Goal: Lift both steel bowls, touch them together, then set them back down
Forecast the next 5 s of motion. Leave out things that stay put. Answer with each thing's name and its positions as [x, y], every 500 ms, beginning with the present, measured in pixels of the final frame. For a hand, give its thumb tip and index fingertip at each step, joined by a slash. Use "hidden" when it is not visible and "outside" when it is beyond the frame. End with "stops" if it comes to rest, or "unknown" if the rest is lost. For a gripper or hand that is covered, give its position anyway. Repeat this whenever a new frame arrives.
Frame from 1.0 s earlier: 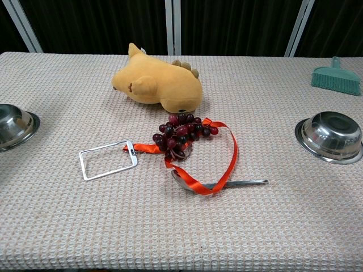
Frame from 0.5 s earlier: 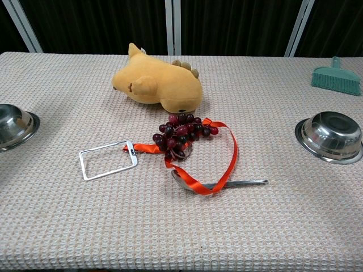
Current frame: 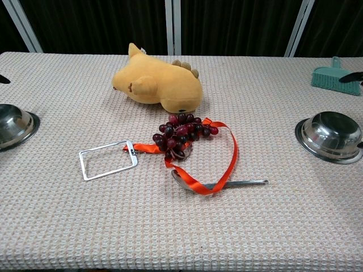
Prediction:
steel bowl: [6, 128] [6, 128] [5, 128] [3, 127] hidden hidden hidden hidden [101, 0] hidden hidden
steel bowl: [330, 138] [330, 138] [330, 138] [330, 138] [329, 138] [336, 126] [305, 38] [224, 0] [175, 0] hidden hidden
left robot hand: [0, 136]/[10, 82] [0, 139]/[14, 88] [0, 138]/[29, 95] [0, 136]/[24, 109] outside outside outside outside outside outside outside
right robot hand: [357, 146]/[339, 80] [342, 150]/[321, 96] [342, 152]/[321, 101] [340, 150]/[320, 100] [344, 147]/[309, 104] [332, 139]/[318, 103] [300, 28]/[303, 17] [260, 0]/[265, 0] outside outside outside

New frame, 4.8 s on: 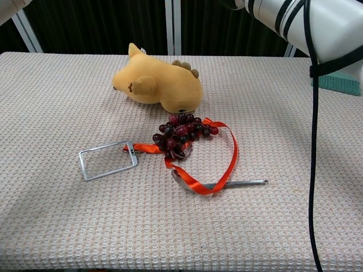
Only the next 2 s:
steel bowl: hidden [12, 51] [5, 78] [3, 101] [2, 118]
steel bowl: hidden [305, 24] [327, 76] [326, 124] [316, 135]
left robot hand: outside [6, 63]/[31, 29] [2, 87]/[21, 60] [0, 104]/[22, 67] outside
right robot hand: outside [298, 23]/[303, 0] [326, 82]/[319, 49] [349, 127]/[329, 76] outside

